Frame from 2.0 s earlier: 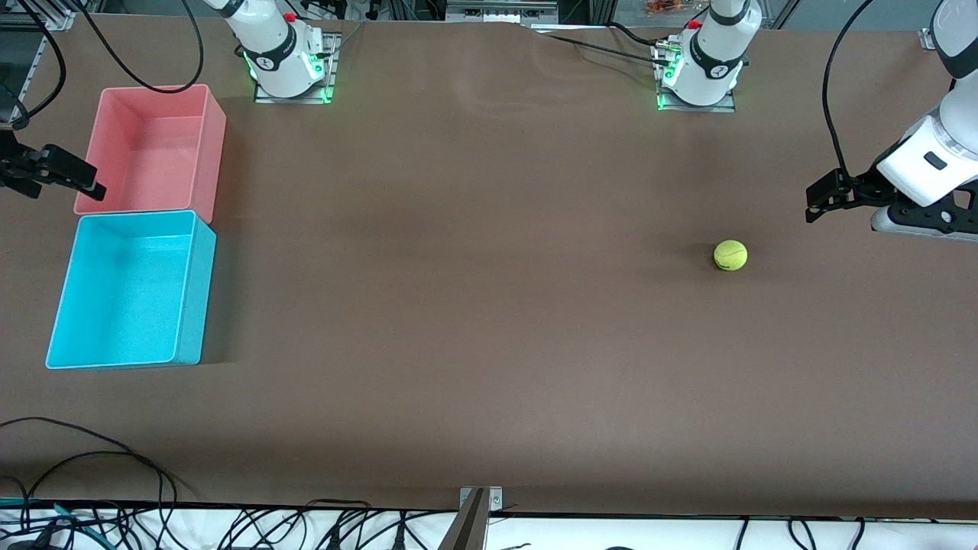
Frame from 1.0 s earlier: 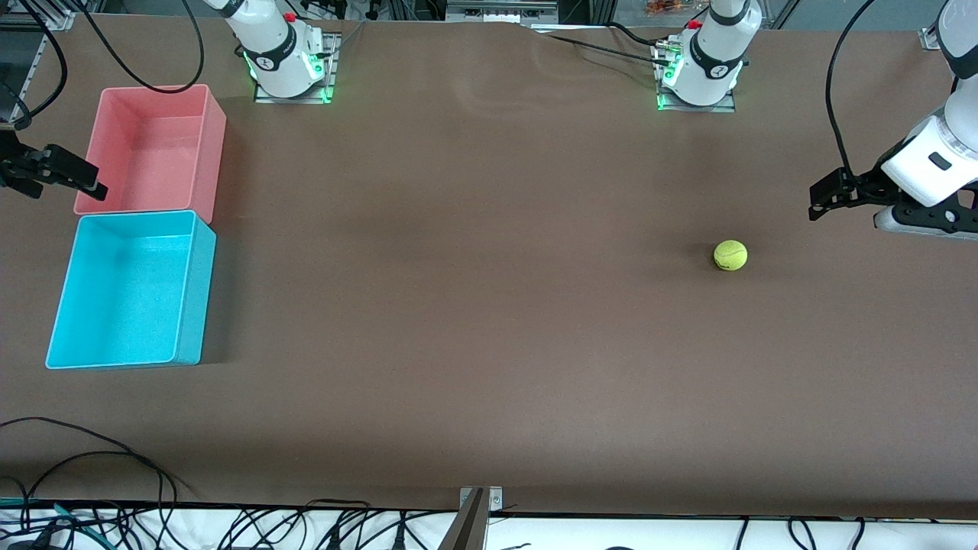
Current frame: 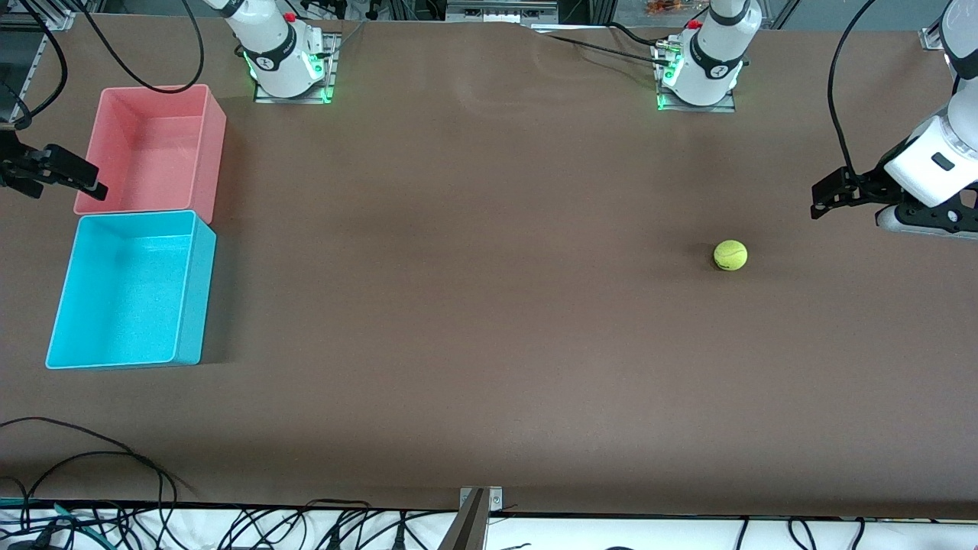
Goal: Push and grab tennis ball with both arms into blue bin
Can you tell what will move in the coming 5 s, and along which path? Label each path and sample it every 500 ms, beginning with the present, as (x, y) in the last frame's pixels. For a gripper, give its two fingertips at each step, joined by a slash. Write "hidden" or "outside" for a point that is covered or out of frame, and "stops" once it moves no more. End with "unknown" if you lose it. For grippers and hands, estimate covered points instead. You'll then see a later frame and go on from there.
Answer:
robot's left gripper: (816, 213)/(875, 219) (816, 212)/(875, 219) (817, 212)/(876, 219) (817, 212)/(876, 219) (817, 212)/(876, 219) (817, 212)/(876, 218) (820, 212)/(878, 218) (823, 211)/(882, 218) (823, 211)/(882, 218) (820, 207)/(879, 214) (828, 202)/(856, 208)

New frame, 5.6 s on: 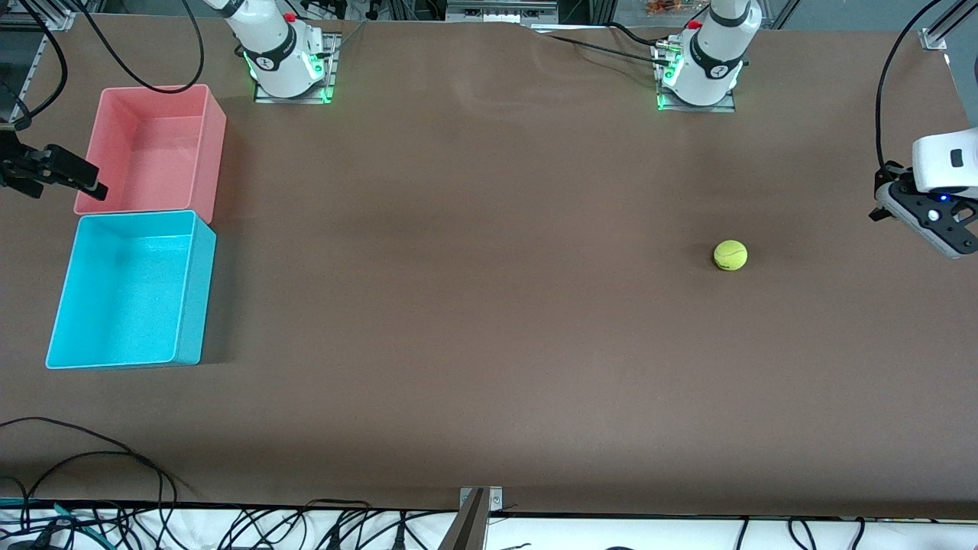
yellow tennis ball: (730, 255) (730, 255) (730, 255) (730, 255) (730, 255) (730, 255) (730, 255) (646, 247) (520, 231) (409, 222) (311, 217)
robot's left gripper: (876, 215)/(876, 215) (868, 242)/(869, 242) (821, 243)/(821, 244) (794, 247)/(794, 247) (778, 255)/(778, 255) (789, 255)/(789, 256) (766, 260)/(766, 260) (663, 258)/(663, 259) (646, 258)/(646, 258) (711, 251)/(711, 252) (784, 238)/(784, 238)
robot's right gripper: (43, 193)/(102, 194) (43, 193)/(102, 194) (42, 193)/(100, 194) (42, 193)/(101, 194) (42, 193)/(101, 194) (42, 193)/(100, 194) (42, 193)/(101, 194) (42, 193)/(101, 194) (42, 193)/(101, 194) (46, 194)/(105, 195) (73, 200)/(131, 198)

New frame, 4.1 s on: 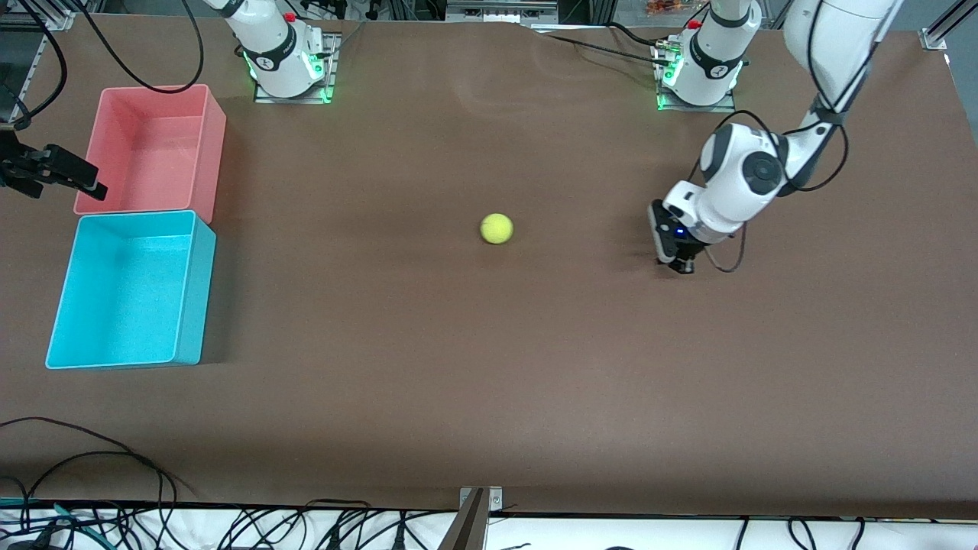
yellow tennis ball: (497, 228) (390, 220) (296, 216) (221, 213) (231, 188) (238, 176) stops
robot's left gripper: (661, 261)/(661, 262) (725, 248)/(725, 248) (791, 237)/(791, 237) (777, 229)/(779, 230) (777, 209)/(788, 209) (822, 211)/(865, 204) (827, 206)/(883, 193) (823, 201)/(879, 187) stops
robot's right gripper: (43, 193)/(102, 194) (49, 195)/(108, 196) (74, 199)/(132, 197) (91, 198)/(149, 196) (116, 204)/(172, 202) (157, 184)/(205, 184) (199, 162)/(241, 163) (208, 171)/(249, 171) (211, 174)/(250, 174) (212, 175)/(252, 176) (219, 176)/(259, 177)

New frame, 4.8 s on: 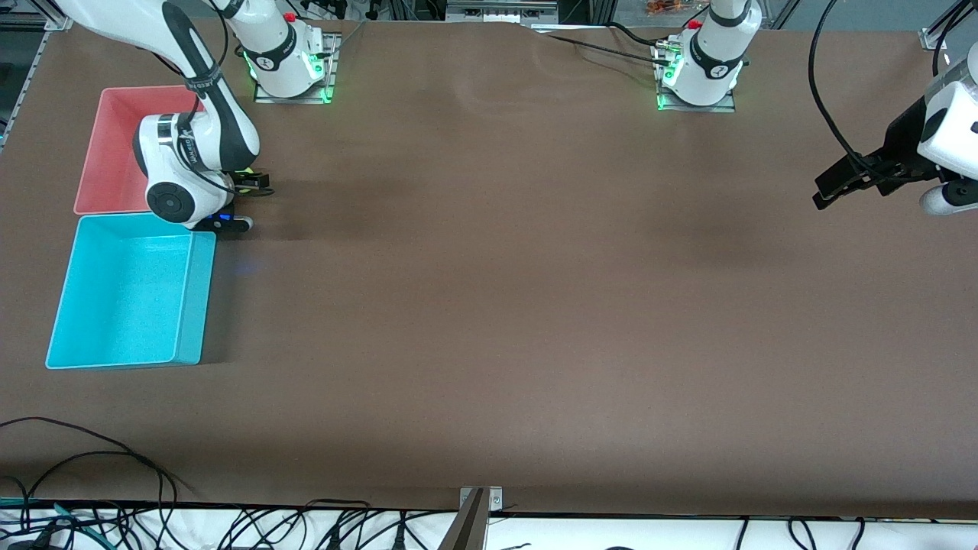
yellow tennis ball: (238, 180) (238, 181) (237, 182) (236, 193) (234, 204) (208, 220) (152, 236) (140, 242) (154, 242) (167, 243) (174, 248)
robot's left gripper: (819, 202)/(877, 190) (835, 196)/(899, 192) (832, 190)/(898, 193) (831, 187)/(898, 196) stops
robot's right gripper: (218, 175)/(258, 177) (218, 176)/(258, 177) (218, 176)/(256, 177) (225, 175)/(252, 176) (214, 190)/(243, 193) (205, 212)/(237, 215) (132, 232)/(165, 230) (117, 249)/(146, 243) (146, 246)/(171, 240) (156, 243)/(180, 237) (139, 236)/(171, 227)

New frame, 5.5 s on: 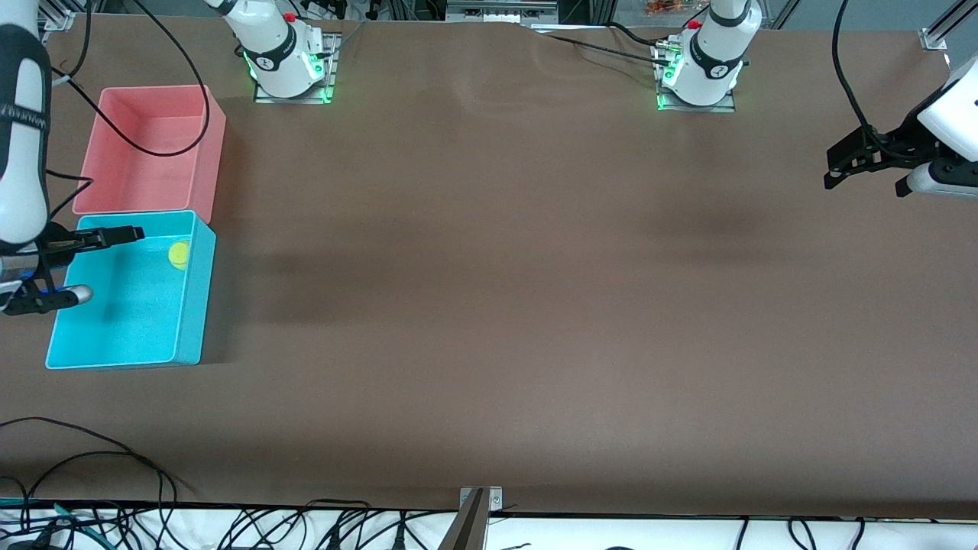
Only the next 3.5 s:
robot's right gripper: (99, 239)/(142, 232) (62, 230)/(120, 229) (48, 227)/(109, 227) (44, 234)/(106, 238) (49, 208)/(108, 210) (58, 207)/(116, 209) (61, 203)/(119, 208) (66, 191)/(124, 195)

